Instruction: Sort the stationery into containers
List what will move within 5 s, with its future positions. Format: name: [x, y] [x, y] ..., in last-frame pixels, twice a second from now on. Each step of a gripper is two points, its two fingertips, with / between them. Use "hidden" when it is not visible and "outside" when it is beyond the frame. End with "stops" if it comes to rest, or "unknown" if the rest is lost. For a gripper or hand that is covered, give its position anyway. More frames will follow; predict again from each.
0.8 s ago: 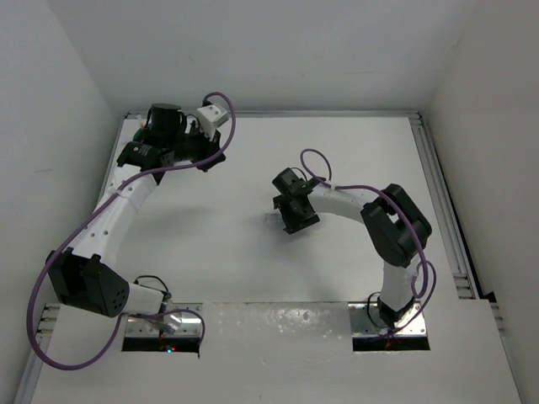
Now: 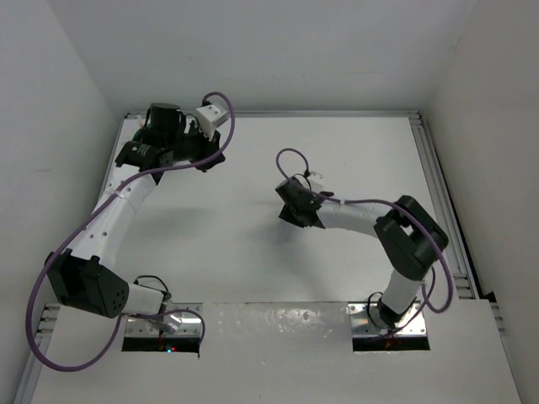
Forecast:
small clear bottle with blue cap: [287, 221] [264, 187] [258, 185] [256, 190] [251, 183] [222, 151] [171, 124] [151, 121] [151, 130] stops
robot's left gripper: [223, 156]/[224, 157] [239, 175]/[243, 187] [242, 167]/[248, 184] [257, 178]/[262, 189] [261, 180]/[264, 185] [222, 144]/[228, 146] [140, 97]/[148, 96] [143, 102]/[150, 102] [144, 113]/[151, 113] [142, 115]/[158, 115] [94, 80]/[121, 77]
robot's right gripper: [286, 214]/[293, 217] [260, 193]/[265, 187] [253, 191]/[257, 184] [251, 197]/[255, 190] [253, 196]/[258, 188] [244, 196]/[266, 173] [259, 183]/[282, 168] [268, 173]/[291, 163] [272, 170]/[295, 160] [277, 168]/[302, 157] [313, 166]/[341, 165]

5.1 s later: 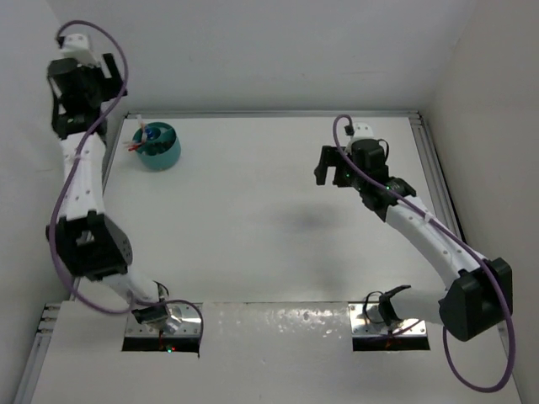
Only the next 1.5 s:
robot's left gripper: [83, 81]/[112, 77] [94, 221]/[126, 215] [94, 231]/[127, 226] [93, 233]/[125, 228]
robot's right gripper: [317, 170]/[346, 169] [349, 206]/[378, 217] [351, 204]/[381, 212] [350, 201]/[381, 209]

